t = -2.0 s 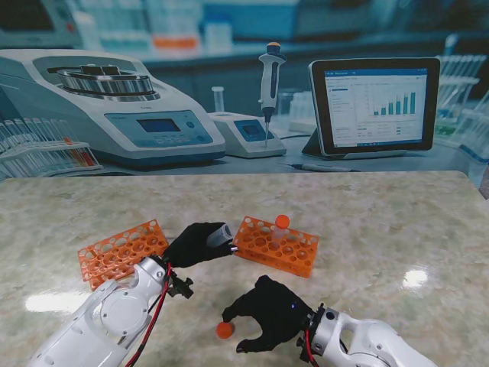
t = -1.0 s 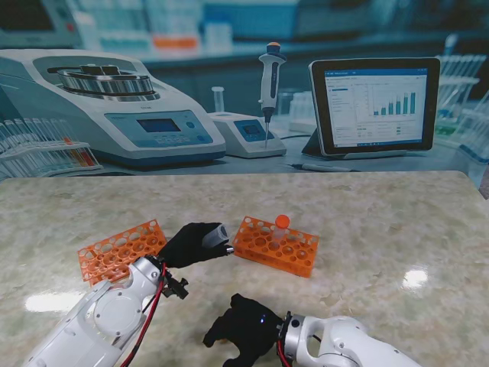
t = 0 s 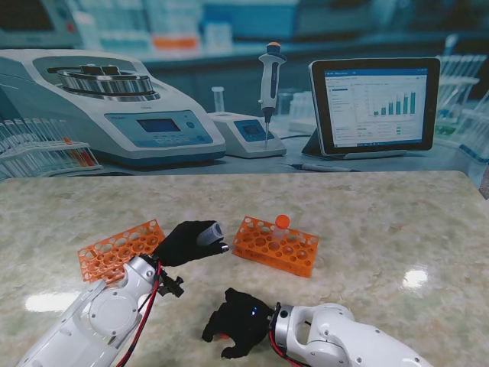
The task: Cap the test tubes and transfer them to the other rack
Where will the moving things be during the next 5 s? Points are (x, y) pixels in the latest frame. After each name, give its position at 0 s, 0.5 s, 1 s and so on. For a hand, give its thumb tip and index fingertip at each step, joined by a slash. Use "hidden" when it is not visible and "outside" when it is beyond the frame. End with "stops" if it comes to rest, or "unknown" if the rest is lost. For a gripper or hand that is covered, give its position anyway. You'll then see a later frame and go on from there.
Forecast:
orange tube cap: (225, 330) (228, 330) (235, 325) (235, 322) (234, 321) (232, 320) (231, 320) (231, 320) (234, 319) (237, 317) (235, 314)
right hand: (223, 355)/(206, 339) (229, 345)/(213, 332) (236, 333)/(221, 323) (237, 330)/(222, 323) (236, 329)/(222, 324) (234, 329)/(222, 325) (234, 329)/(223, 326) (234, 328)/(225, 327) (237, 326)/(227, 326) (241, 323)/(230, 324) (239, 321)/(228, 323)

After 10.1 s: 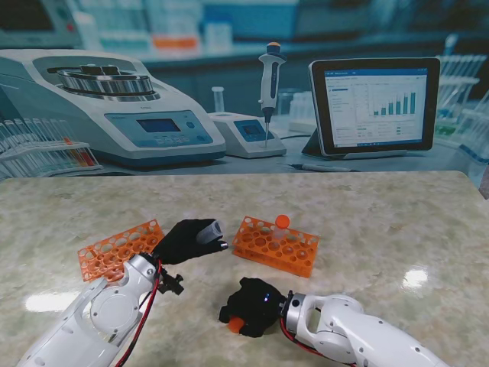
orange tube cap: (236, 324) (235, 326) (235, 323) (233, 322) (231, 321) (231, 321) (235, 319) (235, 314) (237, 309) (238, 302) (242, 293)
right hand: (241, 331)/(224, 320) (239, 336)/(222, 321) (236, 331)/(221, 324) (235, 330)/(222, 325) (234, 329)/(222, 326) (234, 328)/(222, 326) (238, 326)/(227, 326) (238, 321)/(228, 321) (238, 315)/(228, 315) (239, 308)/(229, 308) (242, 300)/(232, 299)

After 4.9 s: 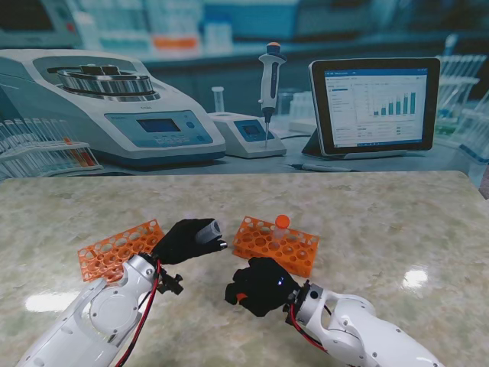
clear test tube: (203, 235) (206, 236) (208, 236) (211, 238) (214, 240) (217, 243) (219, 245) (219, 246) (219, 247) stops
orange tube cap: (241, 295) (245, 283) (248, 274) (251, 264) (252, 255) (249, 249) (246, 246) (244, 245) (242, 244) (240, 246) (239, 249)
left hand: (226, 245)/(215, 222) (228, 246)/(217, 222) (230, 247)/(219, 223) (233, 248)/(222, 224) (235, 251)/(225, 227) (239, 255)/(229, 229) (241, 257)/(231, 230) (242, 258)/(232, 231) (243, 259)/(233, 232) stops
right hand: (241, 302)/(231, 301) (245, 289)/(236, 288) (247, 280)/(239, 280) (251, 270)/(242, 268) (251, 260)/(243, 258) (247, 254)/(240, 252) (245, 251)/(237, 249) (243, 250)/(235, 248) (241, 249)/(232, 246) (238, 252)/(231, 248) (238, 255)/(230, 251)

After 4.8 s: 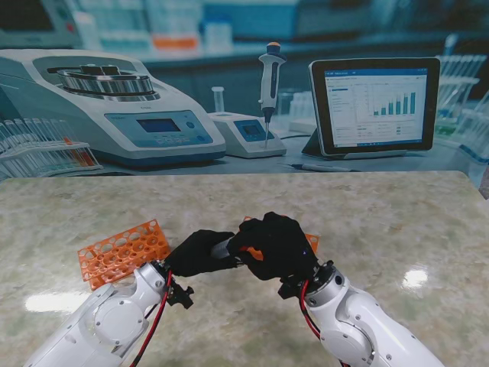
right hand: (238, 255)/(231, 251) (236, 256)/(229, 251) (234, 258)/(228, 252) (231, 260)/(227, 254) (231, 260)/(227, 253) (232, 261)/(228, 255) (233, 258)/(228, 252) (232, 258)/(227, 253) stops

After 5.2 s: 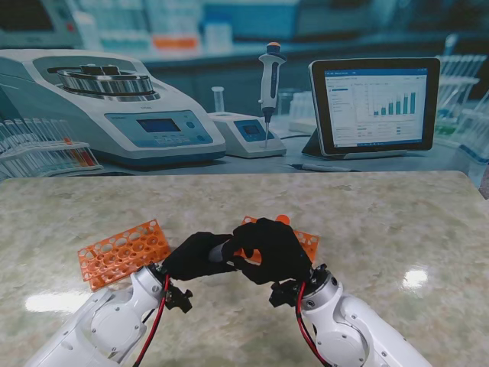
right hand: (229, 261)/(225, 255) (228, 261)/(224, 255) (226, 261)/(222, 254) (223, 265)/(219, 256) (220, 276)/(216, 258) (221, 277)/(212, 254) (220, 277)/(210, 251) (219, 275)/(209, 246) (220, 271)/(209, 240) (228, 277)/(220, 238) (232, 276)/(231, 236)

